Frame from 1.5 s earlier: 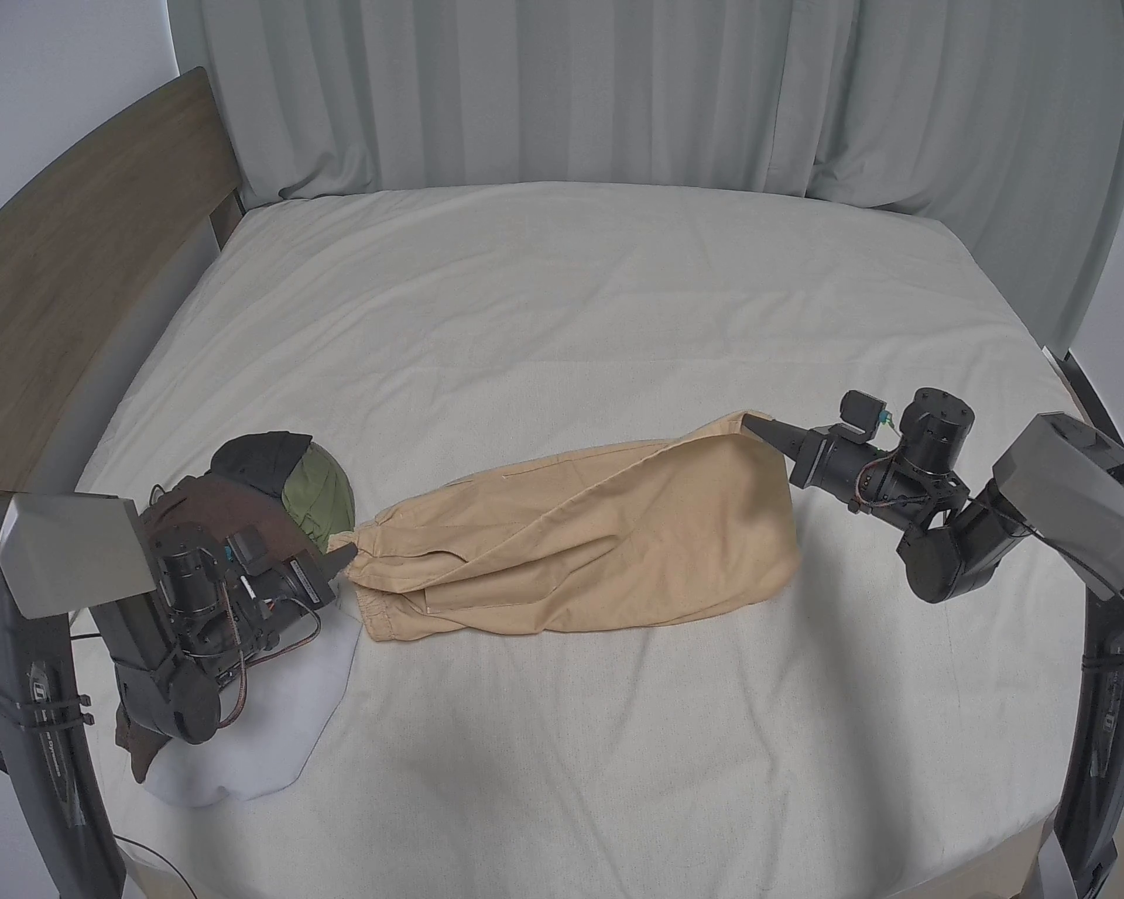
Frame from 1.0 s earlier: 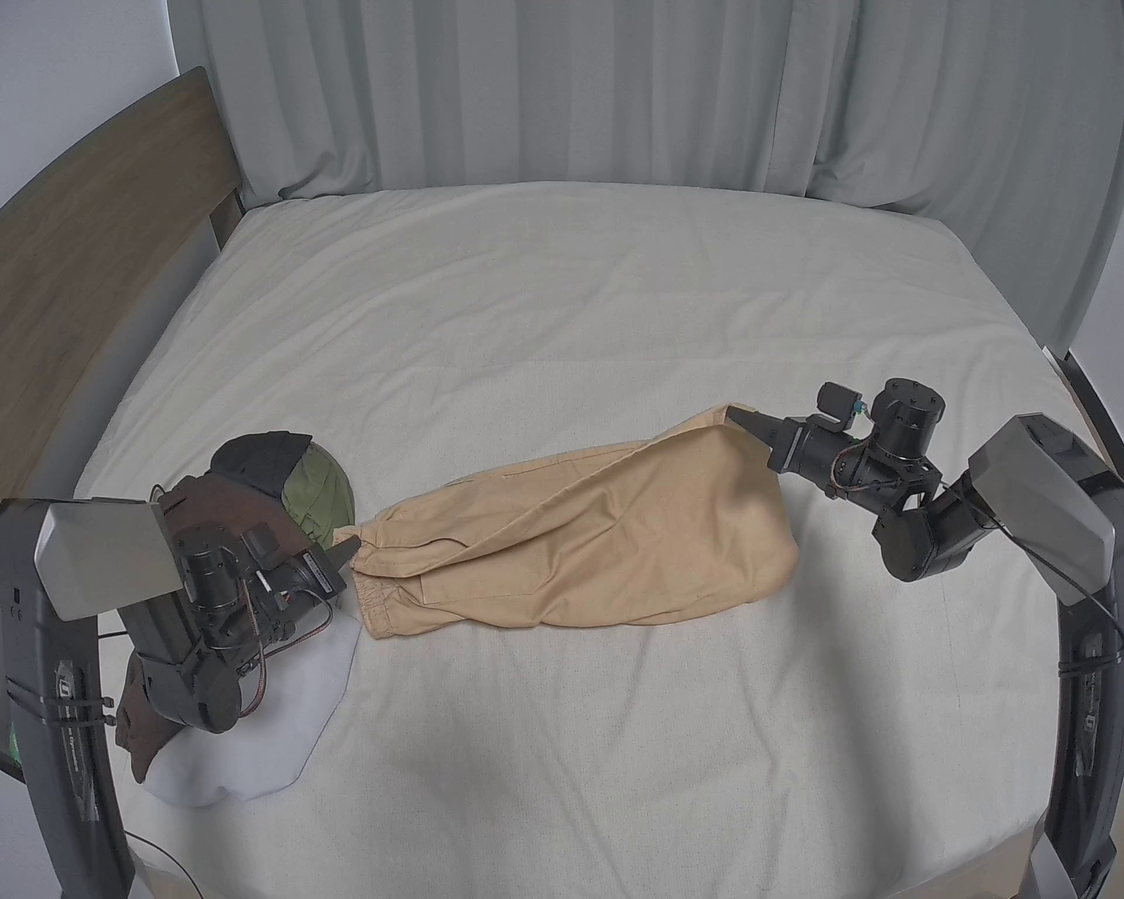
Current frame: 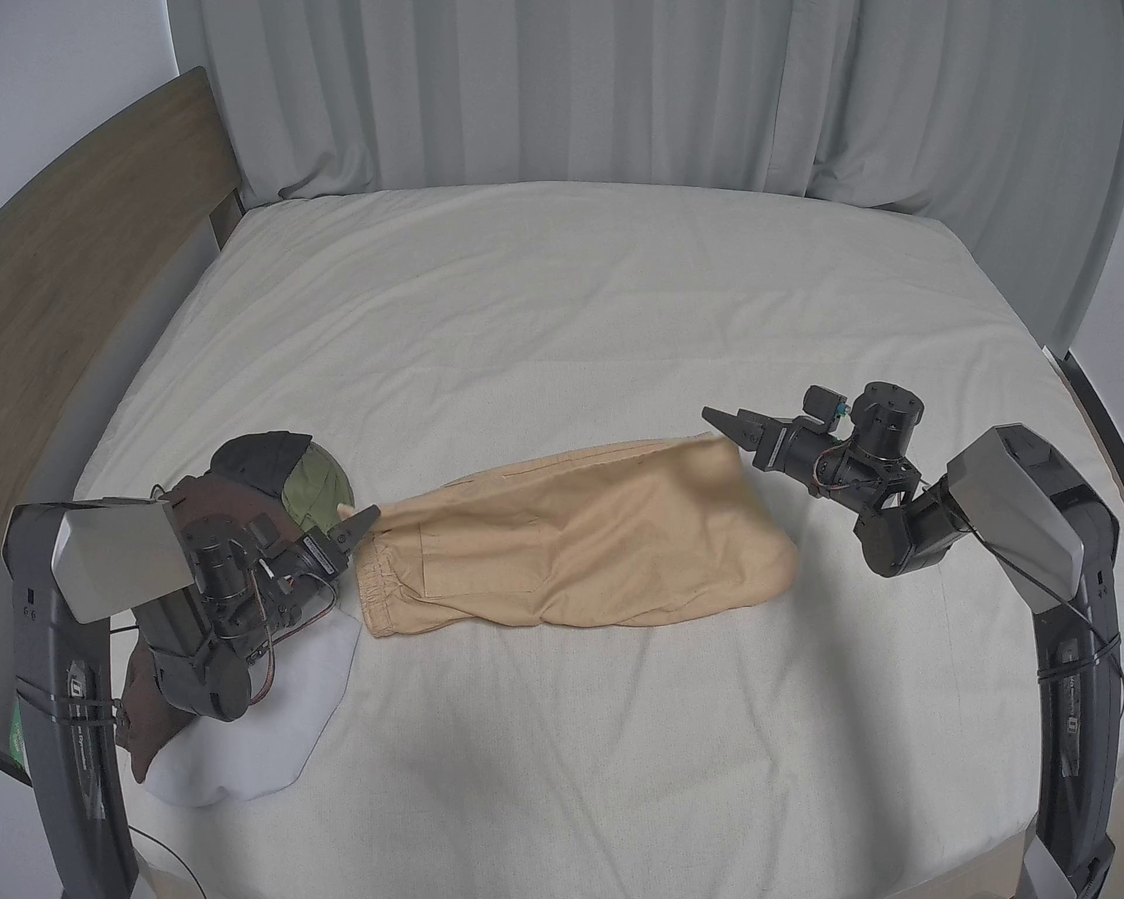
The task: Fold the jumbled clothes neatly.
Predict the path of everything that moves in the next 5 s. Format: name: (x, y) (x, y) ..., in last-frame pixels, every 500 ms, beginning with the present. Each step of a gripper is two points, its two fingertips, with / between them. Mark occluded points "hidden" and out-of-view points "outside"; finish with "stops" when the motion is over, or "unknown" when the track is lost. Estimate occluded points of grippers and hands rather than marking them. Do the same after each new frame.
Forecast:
robot's left gripper: (336, 543)/(376, 513) (322, 529)/(361, 496) (329, 499)/(367, 462) (335, 488)/(374, 451) (350, 471)/(392, 446) (349, 493)/(403, 502) (354, 517)/(410, 540) stops
robot's right gripper: (706, 410)/(741, 411) (706, 459)/(749, 455) (687, 510)/(732, 501) (670, 566)/(717, 552) (674, 619)/(720, 601) (676, 653)/(722, 636) (669, 613)/(714, 612) (655, 576)/(702, 584) (650, 571)/(697, 583) (650, 563)/(696, 579) (672, 572)/(683, 576)

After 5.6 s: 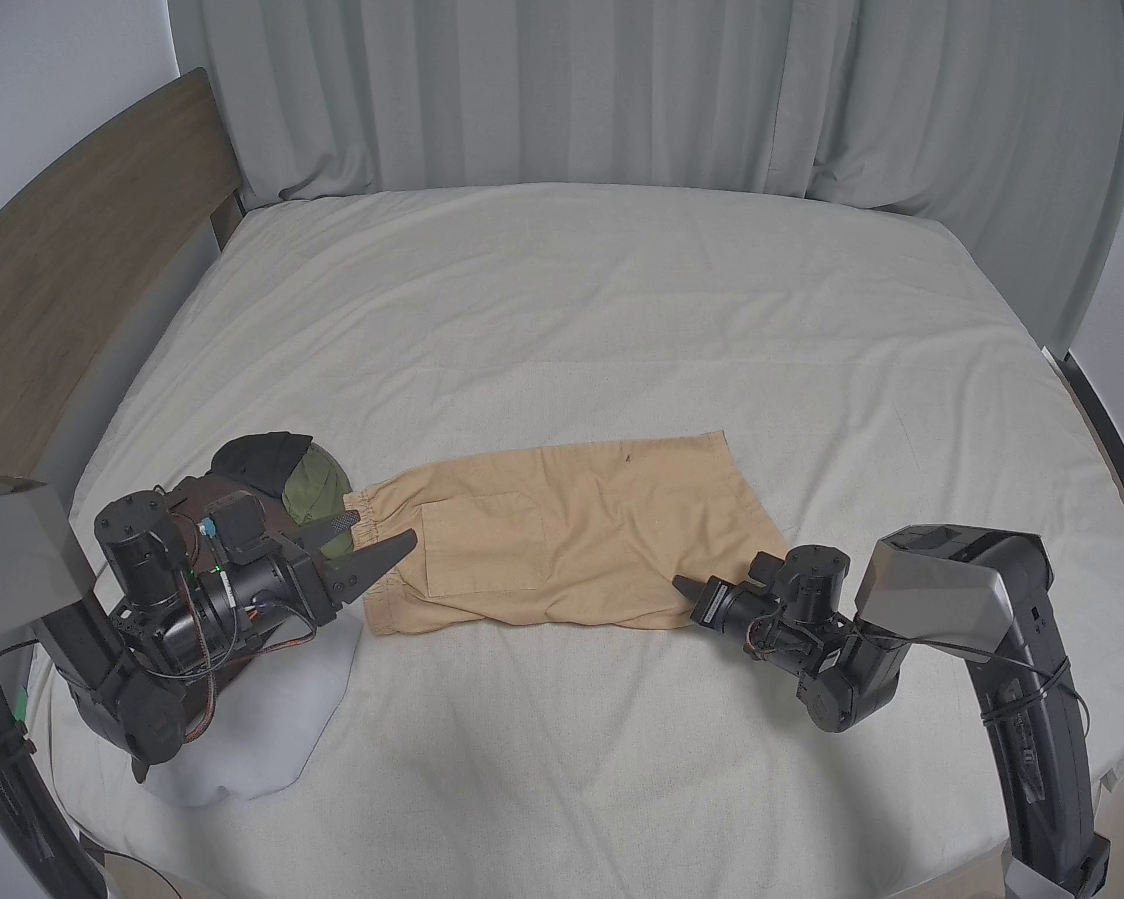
tan shorts: (580, 539) (585, 550) (597, 567) (622, 596) (637, 619) (640, 626) stops
robot's left gripper: (358, 517)/(412, 539) (355, 516)/(408, 534) (357, 516)/(410, 535) (357, 521)/(410, 539) (359, 528)/(412, 546) (360, 538)/(412, 554) (360, 540)/(412, 557) (366, 558)/(418, 573) (379, 593)/(430, 601) (383, 617)/(433, 620) (387, 639)/(436, 629)
robot's right gripper: (678, 577)/(681, 578) (688, 590)/(691, 591) (700, 611)/(703, 612) (723, 643)/(726, 644) (746, 674)/(750, 675) (721, 730)/(780, 718) (685, 761)/(741, 729) (694, 660)/(744, 622) (707, 644)/(755, 608) stops

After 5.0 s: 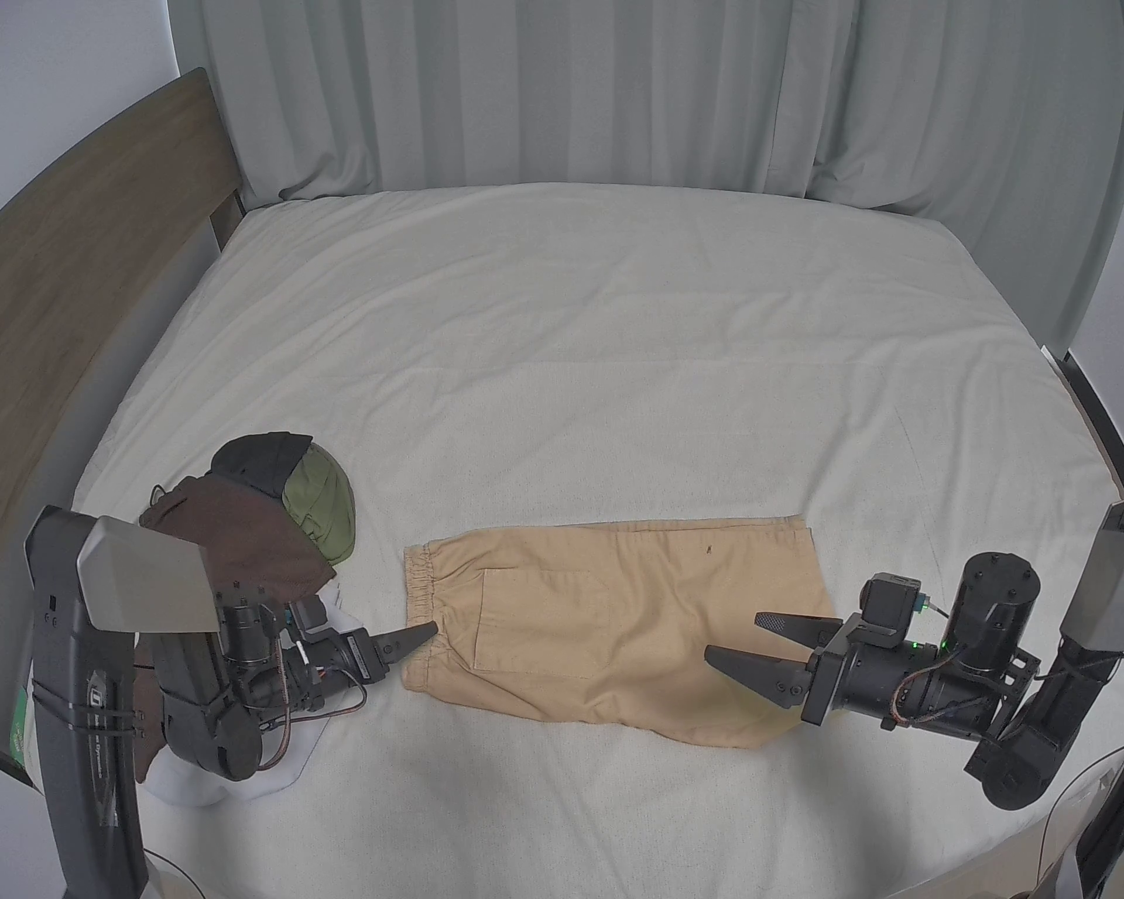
tan shorts: (641, 627) (641, 627) (641, 627) (640, 627) (639, 627) (638, 627) (615, 633) (598, 637) (585, 642) (569, 648) (561, 650)
robot's left gripper: (387, 639)/(436, 629) (408, 660)/(460, 651) (431, 648)/(480, 626) (432, 639)/(482, 617) (452, 633)/(459, 630) (447, 633)/(453, 630) (420, 630)/(425, 627) (404, 624)/(409, 621) (393, 631)/(398, 629) (373, 632)/(378, 630) (358, 630)/(363, 629)
robot's right gripper: (709, 648)/(758, 614) (704, 657)/(753, 624) (701, 663)/(751, 629) (698, 669)/(749, 636) (698, 674)/(749, 640) stops

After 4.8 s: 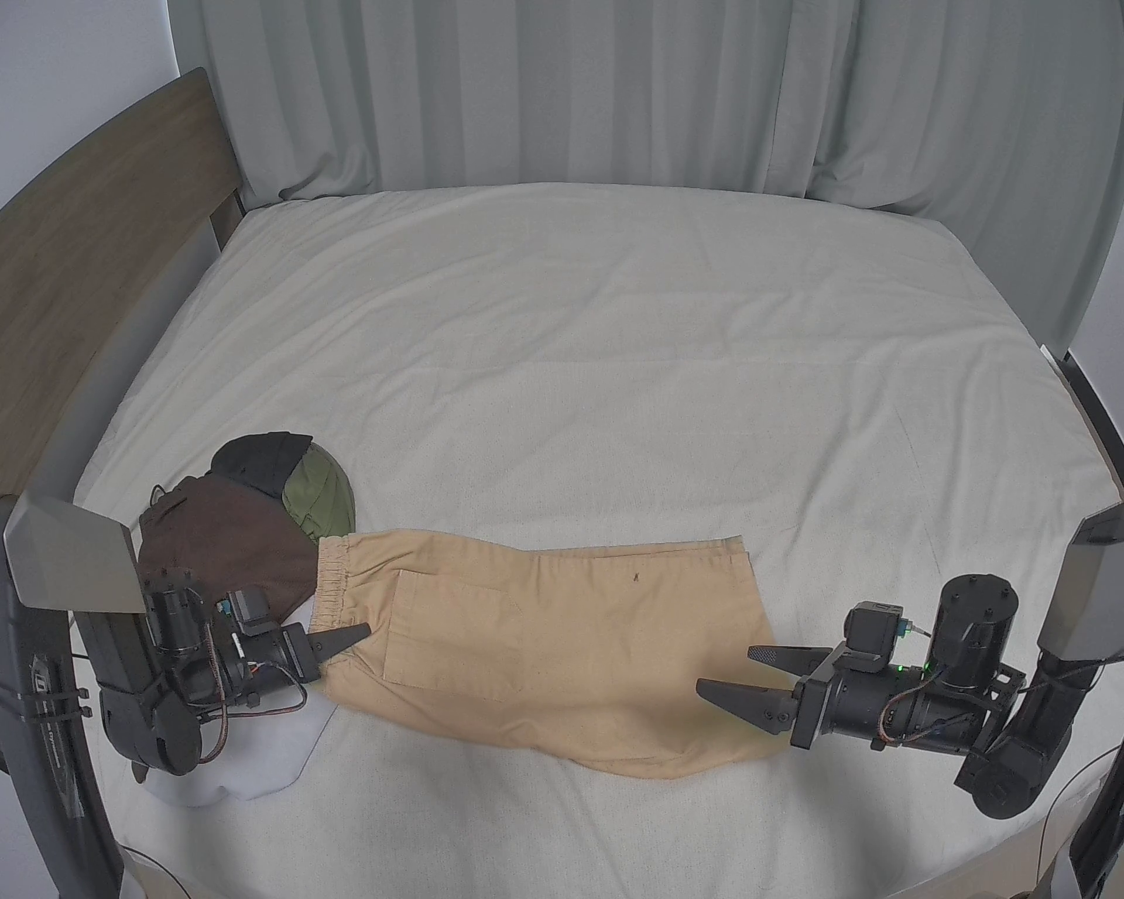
tan shorts: (560, 650) (562, 651) (565, 651) (571, 651) (578, 650) (586, 649) (597, 647) (609, 645) (619, 644) (640, 650) (653, 655)
robot's left gripper: (363, 631)/(367, 630) (359, 627)/(363, 626) (381, 622)/(386, 622) (394, 616)/(400, 616) (414, 614)/(420, 615) (447, 606)/(453, 606) (472, 588)/(479, 587) (502, 577)/(509, 577) (531, 578)/(538, 577) (582, 598)/(589, 596) (623, 622)/(630, 620)
robot's right gripper: (700, 681)/(751, 648) (702, 679)/(752, 647) (703, 676)/(753, 644) (703, 676)/(754, 644) (705, 674)/(755, 642) (714, 664)/(764, 634) (738, 630)/(786, 603) (751, 597)/(799, 573) (768, 562)/(815, 544) (786, 538)/(831, 524) (795, 521)/(839, 510)

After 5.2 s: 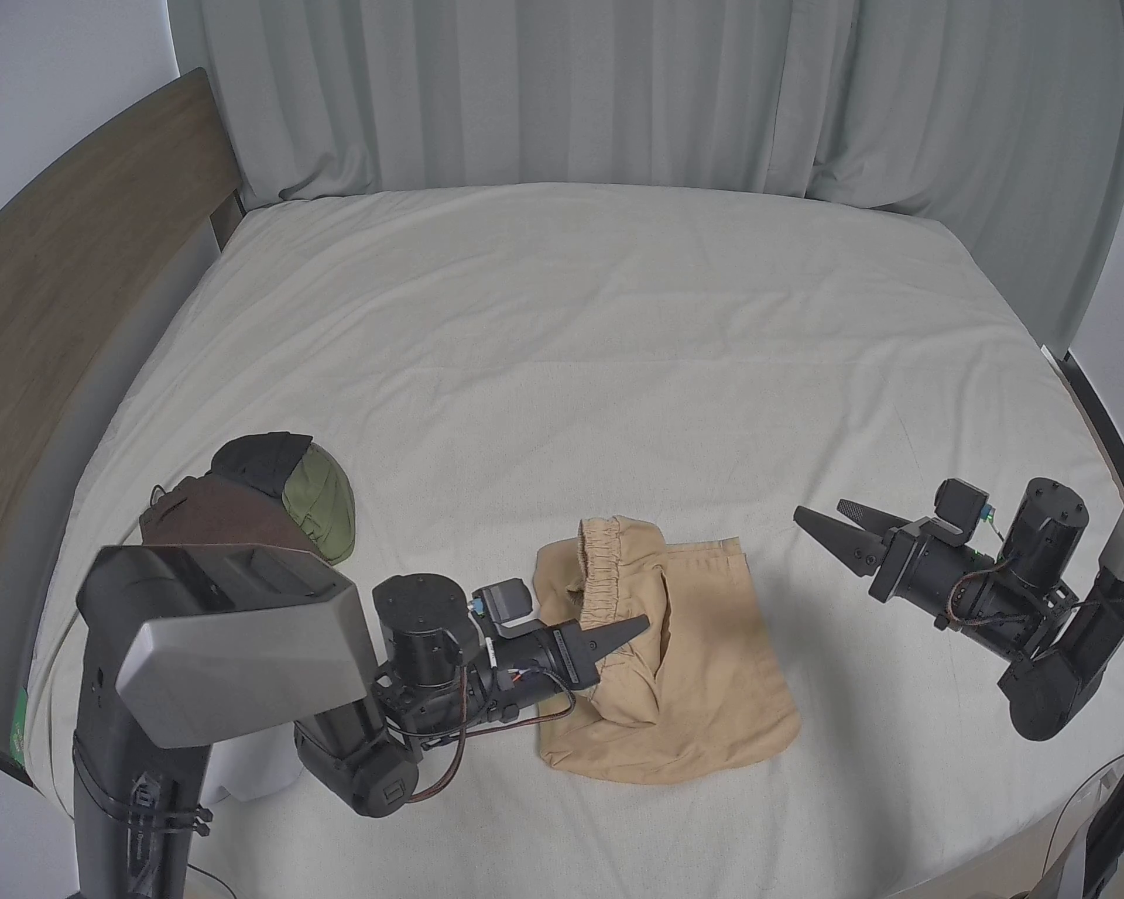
robot's left gripper: (637, 624)/(644, 623) (657, 624)/(664, 623) (665, 627)/(672, 626) (672, 632)/(679, 631) (647, 634)/(704, 628) (662, 642)/(723, 643) (659, 634)/(722, 639) (669, 632)/(736, 644) (625, 623)/(692, 630) (476, 608)/(544, 636) (420, 600)/(483, 654)
robot's right gripper: (799, 510)/(842, 502) (804, 502)/(846, 495) (804, 503)/(845, 495) (804, 503)/(845, 496) (805, 504)/(847, 497) (803, 510)/(844, 502) (800, 515)/(842, 507) (797, 520)/(839, 512) (770, 562)/(813, 554) (735, 608)/(781, 596) (708, 649)/(758, 633)

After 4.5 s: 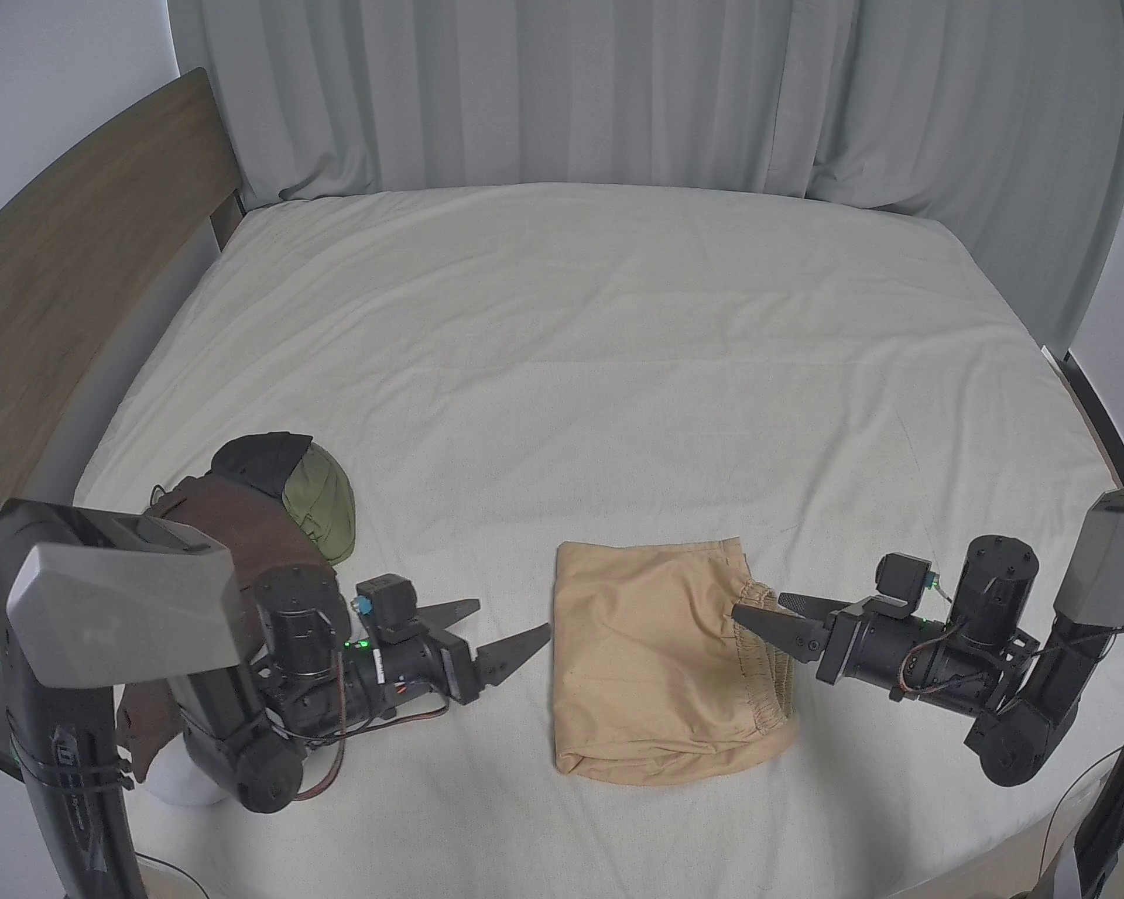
robot's left gripper: (476, 608)/(544, 636) (420, 600)/(483, 654) (418, 608)/(481, 661) stops
robot's right gripper: (735, 608)/(781, 596) (708, 649)/(758, 633) (701, 708)/(754, 693) (715, 742)/(772, 725) (707, 674)/(761, 667) (705, 603)/(758, 607) (712, 616)/(767, 623) (712, 628)/(767, 634) (732, 677)/(784, 658) (754, 730)/(805, 705) (741, 733)/(792, 716)

